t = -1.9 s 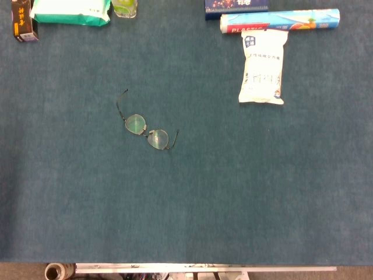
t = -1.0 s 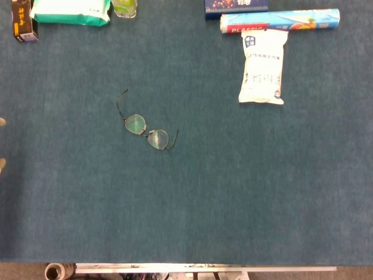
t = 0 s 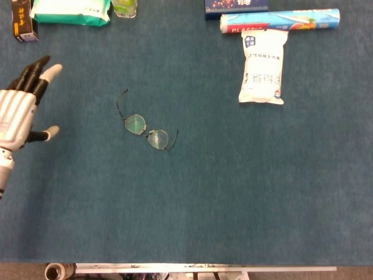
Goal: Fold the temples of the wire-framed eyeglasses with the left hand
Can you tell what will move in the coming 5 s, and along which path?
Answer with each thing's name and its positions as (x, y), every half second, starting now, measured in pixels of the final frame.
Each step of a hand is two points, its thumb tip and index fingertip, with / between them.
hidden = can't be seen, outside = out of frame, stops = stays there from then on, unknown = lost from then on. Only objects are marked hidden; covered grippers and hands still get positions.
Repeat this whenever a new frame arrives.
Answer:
left robot hand: (57, 128)/(61, 66) (78, 125)/(93, 85) (80, 102)/(107, 82) (86, 94)/(117, 77) (95, 92)/(127, 80) (105, 95)/(138, 85) (112, 101)/(146, 95) (105, 109)/(138, 103) (95, 112)/(128, 106) (90, 108)/(124, 101) (90, 103)/(107, 67)

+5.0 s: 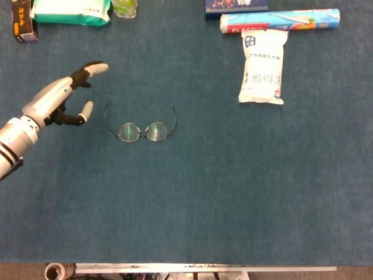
left robot hand: (90, 103)/(107, 67) (74, 97)/(86, 54) (44, 97)/(51, 52) (24, 97)/(30, 51) (33, 104)/(48, 58) (59, 108)/(78, 62) (74, 108)/(93, 61) (88, 108)/(106, 61) (102, 109)/(119, 63) (115, 110)/(132, 67) (131, 111)/(147, 71)

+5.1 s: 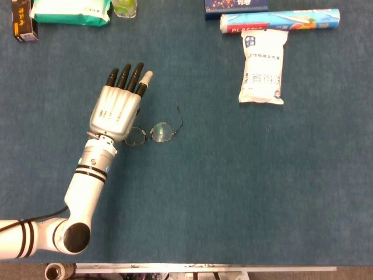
left robot hand: (135, 111)/(150, 72) (138, 117)/(157, 76) (140, 119)/(160, 77) (141, 121)/(156, 79) (142, 120)/(157, 78) (144, 117)/(159, 73) (147, 122)/(161, 79) (147, 123)/(160, 80) (141, 117)/(154, 71) (145, 112)/(161, 65) (158, 112)/(176, 64)

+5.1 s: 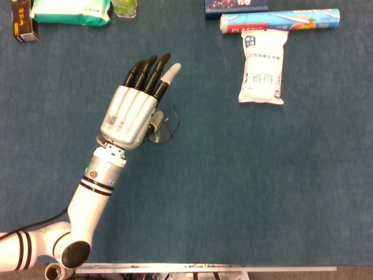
left robot hand: (160, 112)/(179, 65) (167, 116)/(186, 61) (175, 115)/(194, 60) (175, 111)/(193, 55) (173, 109)/(189, 52) (180, 111)/(197, 55) (183, 110)/(201, 54) (167, 106)/(182, 48) (152, 111)/(165, 55) (140, 117)/(150, 61) (132, 122)/(140, 68)

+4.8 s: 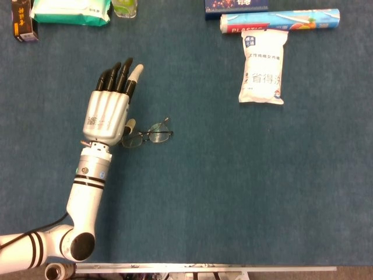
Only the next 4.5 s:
left robot hand: (133, 120)/(142, 65) (131, 125)/(138, 72) (128, 128)/(132, 75) (127, 130)/(129, 77) (127, 130)/(128, 78) (129, 132)/(131, 79) (136, 134)/(140, 82) (135, 135)/(138, 86) (116, 130)/(120, 76) (73, 123)/(76, 67)

